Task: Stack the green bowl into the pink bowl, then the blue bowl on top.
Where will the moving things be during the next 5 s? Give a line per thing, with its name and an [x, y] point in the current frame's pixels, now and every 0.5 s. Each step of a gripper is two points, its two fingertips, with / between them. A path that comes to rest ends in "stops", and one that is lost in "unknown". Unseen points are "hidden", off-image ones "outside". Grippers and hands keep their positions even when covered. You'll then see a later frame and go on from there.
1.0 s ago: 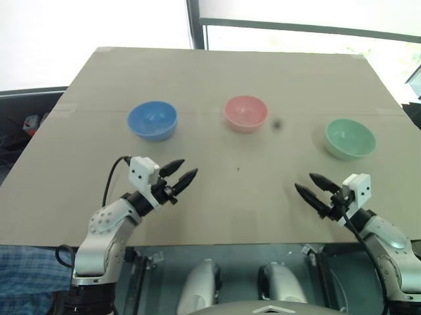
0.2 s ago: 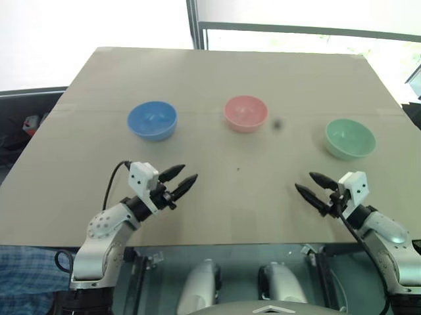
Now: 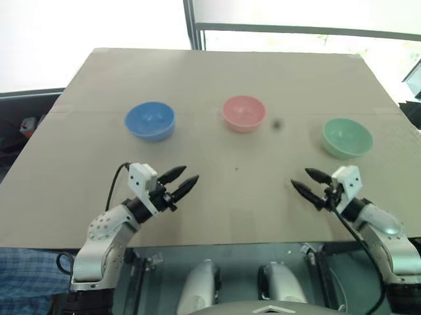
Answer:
pink bowl: [245, 114] [242, 113] [235, 108] [234, 108] [234, 108] [236, 109] [244, 119] [245, 139] [247, 156] stops
green bowl: [347, 138] [347, 138] [345, 136] [345, 136] [345, 136] [343, 135] [343, 135] [345, 136] [347, 137] [349, 138] [357, 138]
blue bowl: [150, 121] [147, 122] [145, 122] [143, 123] [143, 123] [141, 123] [142, 123] [145, 122] [148, 121] [149, 121] [152, 120]
left gripper: [187, 166]/[199, 175] [175, 156]/[189, 163] [174, 158]/[188, 165] [174, 158]/[189, 166] [174, 153]/[189, 161] [174, 154]/[189, 162] [181, 157]/[195, 167] [190, 159]/[203, 170] [202, 159]/[213, 171] [234, 154]/[244, 171] [236, 157]/[244, 176]
right gripper: [305, 169]/[291, 180] [253, 128]/[242, 143] [245, 124]/[238, 140] [239, 123]/[230, 143] [237, 116]/[228, 130] [237, 122]/[230, 132] [244, 131]/[238, 144] [245, 146]/[239, 169] [261, 140]/[251, 170] [343, 140]/[332, 154] [337, 142]/[331, 152]

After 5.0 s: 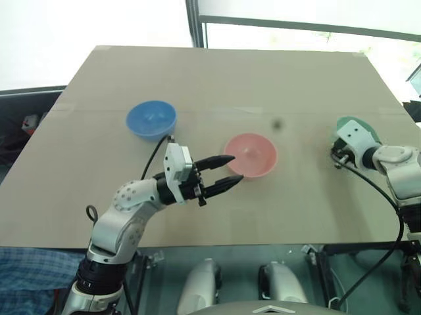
green bowl: [357, 138] [305, 127] [260, 134] [253, 150] [251, 153] [253, 154] stops
blue bowl: [152, 120] [152, 120] [152, 120] [152, 120] [150, 121] [152, 120] [153, 118] [173, 114] [253, 126] [264, 141] [258, 149]
left gripper: [236, 157]/[244, 176] [220, 163]/[228, 179] [203, 165]/[212, 179] [197, 161]/[207, 174] [183, 125]/[195, 137] [171, 120]/[184, 130] [166, 127]/[177, 134] [186, 122]/[193, 128] [255, 140]/[256, 150] [258, 133]/[264, 147] [219, 119]/[238, 137]
right gripper: [337, 142]/[331, 152] [298, 140]/[289, 149] [261, 145]/[250, 158] [251, 125]/[240, 154] [305, 120]/[294, 147] [323, 126]/[311, 153] [319, 128]/[306, 154] [318, 127]/[305, 153] [319, 128]/[306, 155] [317, 131]/[304, 157] [319, 139]/[306, 163]

